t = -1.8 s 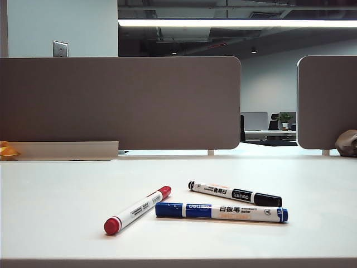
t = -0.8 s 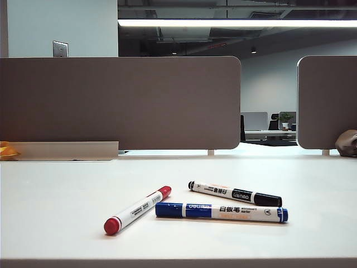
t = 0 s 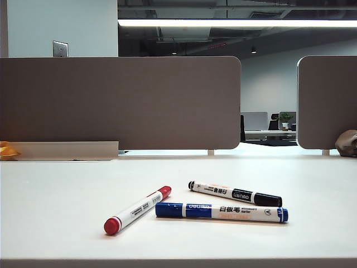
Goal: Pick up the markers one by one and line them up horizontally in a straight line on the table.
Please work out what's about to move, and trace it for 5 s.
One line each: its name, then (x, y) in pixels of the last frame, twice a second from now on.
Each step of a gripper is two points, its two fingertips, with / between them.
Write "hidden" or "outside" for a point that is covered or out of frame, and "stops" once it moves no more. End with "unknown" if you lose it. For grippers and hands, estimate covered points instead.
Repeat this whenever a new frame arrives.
black-capped marker: (235, 194) (235, 194) (235, 194) (235, 194) (235, 194) (235, 194) (235, 194) (235, 194) (234, 194) (239, 194) (257, 186)
robot's left gripper: outside outside outside (18, 58)/(20, 54) (43, 107)/(48, 100) (53, 120)/(60, 113) (52, 121)/(59, 114) (42, 126)/(49, 118) (42, 126)/(49, 118) (41, 126)/(48, 119) (41, 123)/(48, 115)
robot's right gripper: outside outside (316, 2)/(317, 4) (266, 75)/(267, 76) (255, 132)/(265, 134) (253, 165)/(262, 166) (213, 172)/(222, 173) (210, 177)/(219, 175) (213, 191)/(222, 189) (217, 197)/(221, 196) (239, 194)/(243, 192)

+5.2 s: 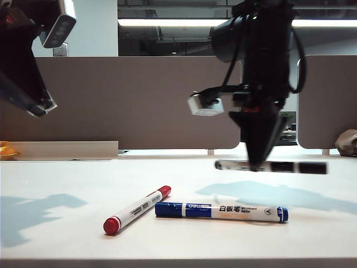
black-capped marker: (271, 166) (305, 169) (332, 168) (354, 214) (356, 215) (355, 205) (350, 196) (347, 188) (346, 183) (345, 184) (345, 189)
robot's left gripper: (40, 115)/(47, 107) (37, 108)/(43, 100) (36, 104)/(41, 96) (35, 97)/(40, 88) (34, 88)/(38, 79) (34, 87)/(38, 79) (34, 88)/(38, 79) (33, 88)/(37, 80) (33, 88)/(37, 80) (30, 89)/(34, 81) (33, 88)/(37, 80)
robot's right gripper: (250, 171)/(253, 170) (292, 173)/(294, 173) (328, 171)/(330, 171) (356, 176)/(355, 175) outside (348, 210)/(345, 205) (336, 194)/(335, 183) (332, 171)/(337, 160) (346, 173)/(356, 164) (352, 192)/outside outside

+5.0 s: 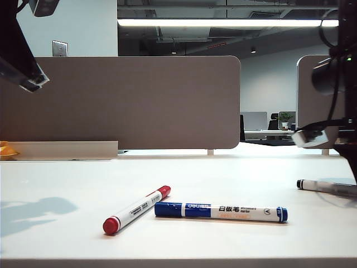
black-capped marker: (345, 190) (343, 196) (343, 201) (352, 210) (355, 213) (355, 212) (349, 209) (348, 208) (351, 210) (354, 212) (354, 212)
robot's left gripper: (34, 88)/(37, 80) (35, 86)/(39, 78) (36, 86)/(40, 77) (36, 86)/(40, 77) (34, 80)/(37, 71) (33, 80)/(37, 71) (34, 80)/(37, 71) (30, 79)/(33, 69) (30, 77)/(34, 67) (46, 113)/(51, 105) (72, 183)/(77, 179)
robot's right gripper: outside (342, 199)/(347, 196) (334, 203)/(338, 199) (332, 215)/(334, 211) (327, 219)/(328, 214) (327, 220)/(328, 213) (279, 173)/(284, 168) (273, 157)/(277, 152) (260, 180)/(266, 175) (189, 96)/(199, 96) outside

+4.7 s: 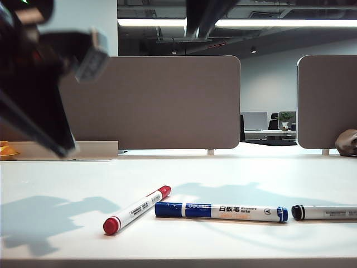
red-capped marker: (138, 210) (138, 210) (138, 210) (138, 210) (138, 210) (141, 210) (144, 210) (137, 206) (127, 202) (110, 200) (87, 202)
robot's left gripper: (63, 153)/(67, 147) (93, 160)/(103, 153) (115, 180)/(127, 173) (119, 195)/(132, 189) (116, 209)/(131, 206) (121, 208)/(136, 204) (131, 217)/(146, 214) (110, 218)/(120, 219) (88, 217)/(98, 218) (68, 216)/(73, 219) (39, 217)/(42, 221)
robot's right gripper: (189, 33)/(201, 36) outside outside outside outside outside outside outside outside stops

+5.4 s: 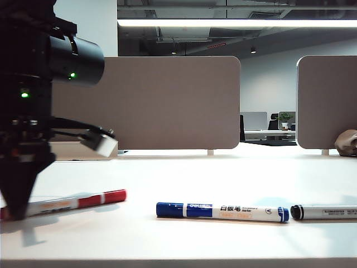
red-capped marker: (63, 204) (55, 206) (56, 207) (57, 207) (57, 207) (57, 209) (56, 210) (56, 210) (54, 213) (53, 218) (55, 215)
robot's left gripper: (15, 215)/(14, 221) (9, 212)/(6, 219) (12, 212)/(6, 220) (20, 208)/(8, 218) (28, 205)/(16, 217) (42, 204)/(27, 220) (68, 201)/(59, 211) (66, 209)/(55, 220) (71, 213)/(59, 223) (64, 220)/(47, 230) (75, 213)/(59, 223)

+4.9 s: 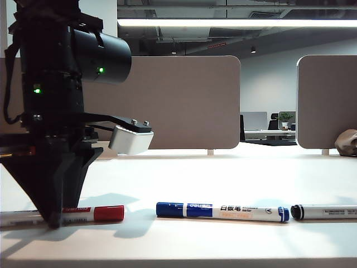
red-capped marker: (53, 217) (60, 211) (64, 210) (72, 209) (81, 208) (95, 205) (96, 207) stops
robot's left gripper: (72, 216)/(55, 226) (90, 209)/(77, 219) (93, 212)/(85, 219) (100, 211)/(92, 218) (117, 209)/(111, 215) (125, 203)/(121, 210) (123, 210)/(116, 219) (124, 209)/(113, 222) (124, 207)/(110, 223) (122, 207)/(108, 223) (120, 179)/(108, 194)

